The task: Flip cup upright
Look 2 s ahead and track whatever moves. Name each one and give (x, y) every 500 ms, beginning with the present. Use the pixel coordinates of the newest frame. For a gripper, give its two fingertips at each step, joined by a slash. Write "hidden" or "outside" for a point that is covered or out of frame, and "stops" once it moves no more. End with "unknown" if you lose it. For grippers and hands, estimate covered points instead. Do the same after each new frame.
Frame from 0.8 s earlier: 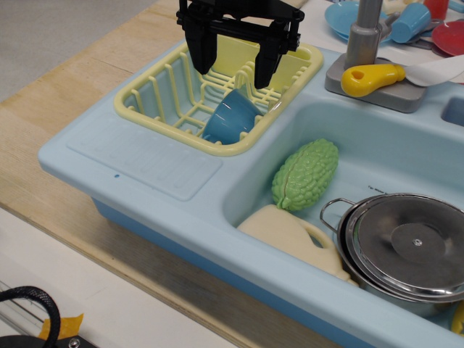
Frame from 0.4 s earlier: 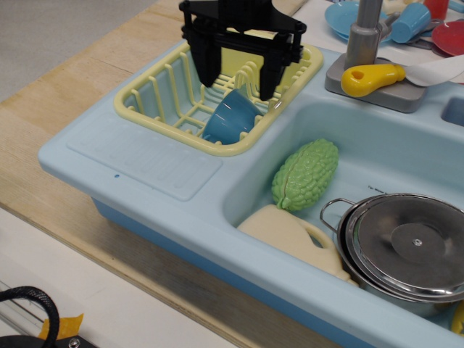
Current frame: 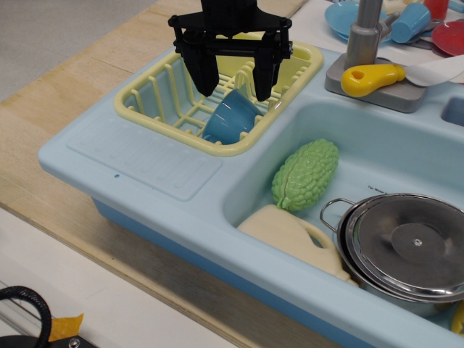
blue mug with handle: (232, 121) (232, 121) (230, 121) (223, 117) (219, 115)
black robot gripper: (207, 95)/(262, 100) (210, 108)/(262, 109) (221, 114)/(261, 116) (235, 114)/(255, 119) (239, 115)/(251, 120)

